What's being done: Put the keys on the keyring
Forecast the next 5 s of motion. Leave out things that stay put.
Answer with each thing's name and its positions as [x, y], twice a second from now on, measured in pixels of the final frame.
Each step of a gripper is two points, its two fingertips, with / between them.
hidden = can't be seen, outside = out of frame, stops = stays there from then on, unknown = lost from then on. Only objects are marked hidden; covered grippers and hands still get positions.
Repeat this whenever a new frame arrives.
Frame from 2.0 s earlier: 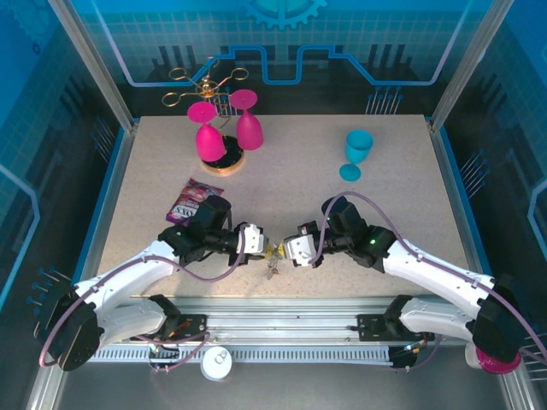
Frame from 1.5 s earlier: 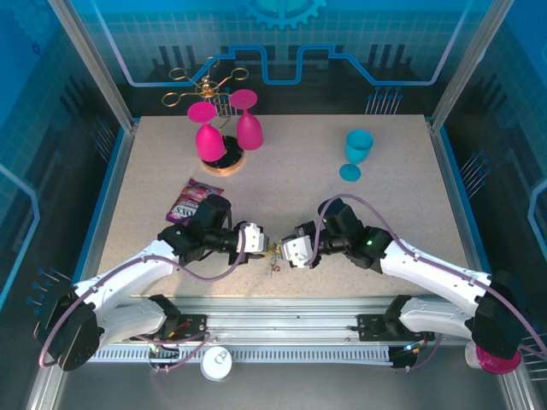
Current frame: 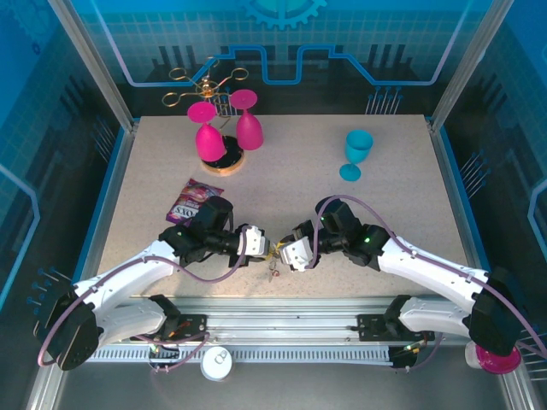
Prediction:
large metal keyring plate: [273, 264] [273, 264] [273, 264] [274, 262] [273, 260] [274, 257] [276, 255] stops
key with red tag: [276, 272] [276, 272] [276, 273] [277, 270] [277, 266] [278, 262] [275, 260] [277, 256] [281, 256] [284, 258] [286, 257]
robot's left gripper: [271, 254]/[271, 254] [272, 255]/[272, 255] [272, 255]/[272, 255] [272, 253]/[272, 253] [273, 248]/[273, 248] [275, 243]/[275, 243] [275, 242]/[275, 242] [273, 236]/[274, 239] [276, 235]/[277, 235] [277, 237]/[277, 237] [275, 230]/[276, 235]
robot's right gripper: [278, 250]/[278, 249] [278, 249]/[277, 249] [278, 252]/[278, 252] [279, 250]/[279, 250] [287, 255]/[282, 243] [280, 246]/[280, 237] [279, 242]/[279, 241] [275, 238]/[275, 237] [282, 240]/[283, 232] [281, 236]/[282, 235] [280, 235]/[280, 234]

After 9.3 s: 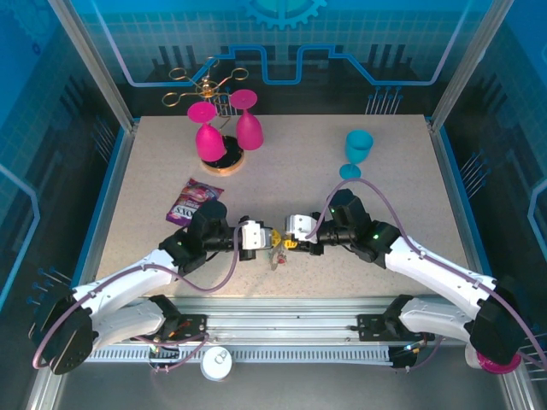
large metal keyring plate: [275, 255] [275, 255] [275, 255] [280, 251] [279, 252] [275, 249] [280, 253] [285, 254] [276, 255] [278, 249] [285, 247]
key with green tag: [272, 254] [271, 256] [269, 259] [270, 250] [257, 256] [260, 253] [273, 254] [275, 252] [267, 258] [275, 250] [279, 248]

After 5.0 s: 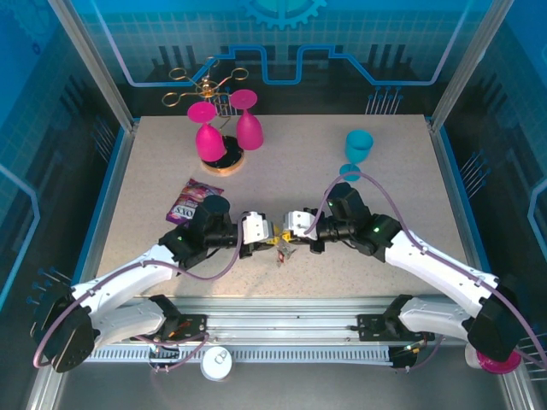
key with green tag: [279, 248] [282, 247] [283, 249] [281, 254] [280, 258] [281, 258] [261, 257] [274, 258] [279, 255] stops
key with red tag: [280, 258] [284, 256] [288, 253] [292, 251] [295, 248] [296, 250] [288, 256] [291, 258] [288, 257] stops
robot's right gripper: [284, 235]/[284, 234] [284, 236]/[284, 231] [286, 233]/[286, 230] [284, 228]/[284, 227] [291, 233]/[291, 226] [288, 235]/[288, 233] [290, 240]/[290, 239] [295, 241]/[295, 229] [287, 245]/[287, 236] [285, 237]/[285, 236] [284, 239]/[284, 238]

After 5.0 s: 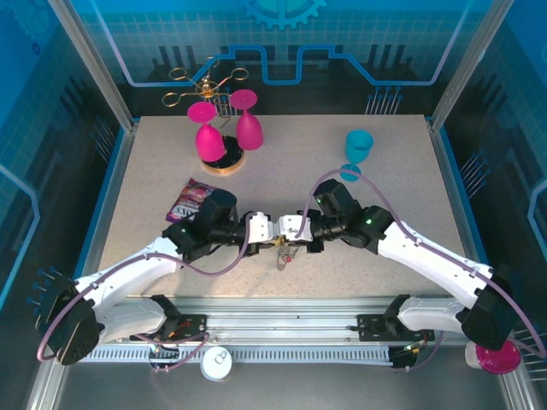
large metal keyring plate: [283, 255] [284, 253] [283, 252] [281, 252] [278, 251] [278, 250] [284, 246] [284, 242] [283, 243] [280, 246] [279, 248]
key with green tag: [281, 251] [283, 251] [281, 252] [273, 253] [265, 254] [264, 255] [275, 255] [283, 246] stops
key with red tag: [286, 258] [288, 257] [288, 256] [285, 254] [282, 252] [284, 251] [292, 250] [286, 245] [283, 247] [284, 251] [283, 253]
robot's left gripper: [281, 238]/[281, 239] [285, 239]/[285, 239] [283, 232]/[283, 237] [283, 235]/[283, 235] [284, 234]/[284, 234] [287, 228]/[287, 228] [284, 227]/[284, 227] [284, 226]/[284, 227] [282, 226]/[282, 226] [280, 230]/[280, 230] [280, 232]/[280, 232]
robot's right gripper: [284, 239]/[284, 237] [288, 239]/[288, 236] [286, 236]/[286, 235] [289, 245]/[288, 230] [291, 236]/[292, 229] [290, 239]/[291, 224] [294, 235]/[298, 217] [288, 239]/[291, 220] [290, 229]/[292, 222] [291, 231]/[294, 220] [291, 241]/[294, 224]

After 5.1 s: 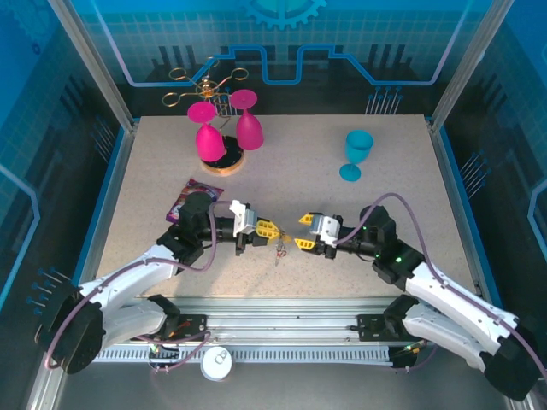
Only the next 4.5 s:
large metal keyring plate: [279, 248] [279, 246] [278, 246] [281, 243] [278, 234] [240, 220] [258, 225] [285, 225] stops
key with green tag: [279, 248] [279, 247] [275, 254] [275, 244] [265, 242] [229, 229] [237, 221] [266, 202] stops
key with yellow tag: [285, 237] [285, 237] [286, 232] [288, 228] [280, 220] [240, 201] hidden [313, 235] stops
key with red tag: [282, 253] [280, 252] [282, 248] [285, 243] [283, 235] [248, 222] [272, 231] [292, 241] stops
robot's left gripper: [280, 233]/[279, 233] [279, 231]/[279, 232] [276, 228]/[276, 228] [276, 224]/[277, 230] [254, 202]/[267, 232] [161, 170]/[200, 172] [172, 178]/[208, 177] [172, 189]/[207, 188] [162, 202]/[193, 198] [174, 194]/[203, 192]
robot's right gripper: [296, 239]/[300, 222] [284, 245]/[286, 232] [287, 231]/[287, 230] [287, 229]/[288, 228] [288, 219]/[288, 219] [237, 197]/[237, 196] [286, 228]/[286, 227] [342, 231]/[344, 216] [356, 212]/[375, 206] [355, 192]/[375, 187]

